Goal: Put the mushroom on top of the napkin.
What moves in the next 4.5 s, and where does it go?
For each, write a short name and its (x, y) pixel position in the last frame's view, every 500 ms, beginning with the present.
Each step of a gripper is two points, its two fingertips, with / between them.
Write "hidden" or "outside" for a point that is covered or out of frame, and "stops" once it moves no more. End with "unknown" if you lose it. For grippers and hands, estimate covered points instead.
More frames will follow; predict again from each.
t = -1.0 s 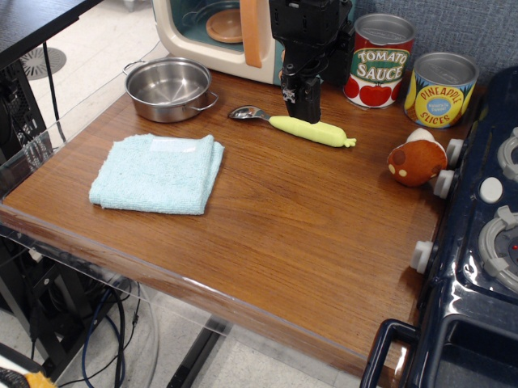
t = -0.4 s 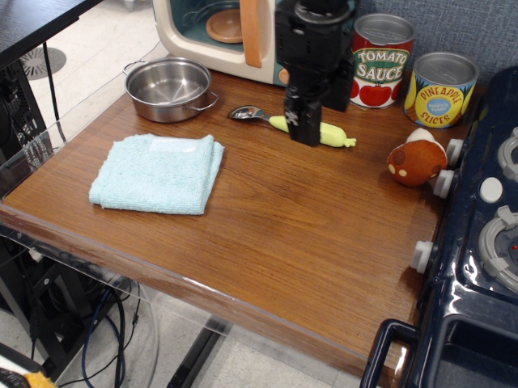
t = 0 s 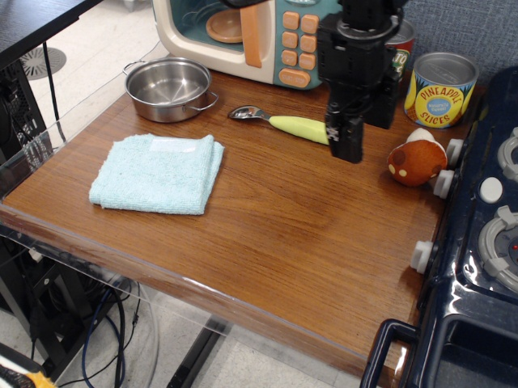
brown and white plush mushroom: (418, 159) (418, 159) (419, 159) (420, 160) (422, 156) (339, 125) (182, 136) (136, 166) stops
black robot gripper: (349, 159)/(379, 126) (387, 158)/(417, 125) (398, 169)/(426, 137) (404, 166)/(420, 148) (406, 162)/(421, 145) (319, 134)/(334, 118) (163, 147)/(176, 131) (121, 176)/(135, 157) (117, 180)/(136, 147) (116, 169)/(136, 134)

